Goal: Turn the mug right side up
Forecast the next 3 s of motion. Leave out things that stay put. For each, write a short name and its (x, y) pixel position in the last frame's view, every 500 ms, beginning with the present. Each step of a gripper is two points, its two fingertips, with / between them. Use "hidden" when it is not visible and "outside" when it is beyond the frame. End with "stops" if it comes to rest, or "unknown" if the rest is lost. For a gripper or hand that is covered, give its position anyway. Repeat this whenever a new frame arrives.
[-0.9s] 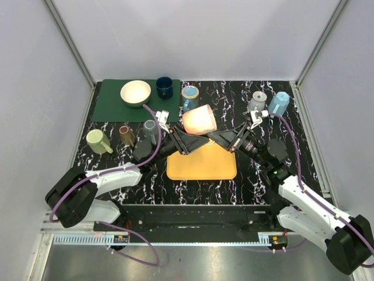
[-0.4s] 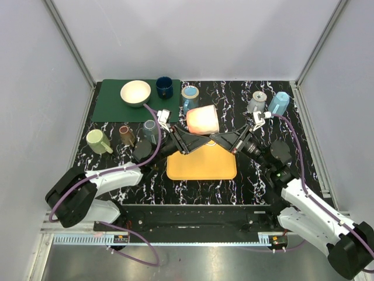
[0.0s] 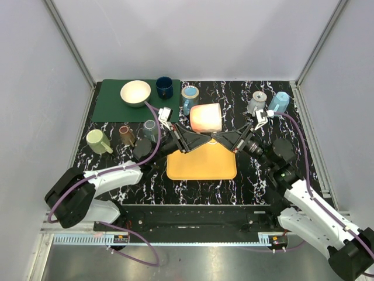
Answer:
pink-orange mug: (206, 119) (206, 120) (203, 119) (192, 113) (147, 148) (148, 160) (150, 157)
robot's left gripper: (211, 136)/(210, 136) (212, 139)/(212, 139) (208, 137)/(208, 137) (192, 128)/(194, 128) (144, 163)/(146, 163) (146, 176)/(148, 176) (148, 174)/(164, 171)
robot's right gripper: (212, 135)/(213, 135) (214, 140)/(215, 139) (212, 146)/(216, 144) (242, 140)/(250, 138) (237, 146)/(248, 146) (229, 148)/(239, 148) (228, 149)/(238, 148)

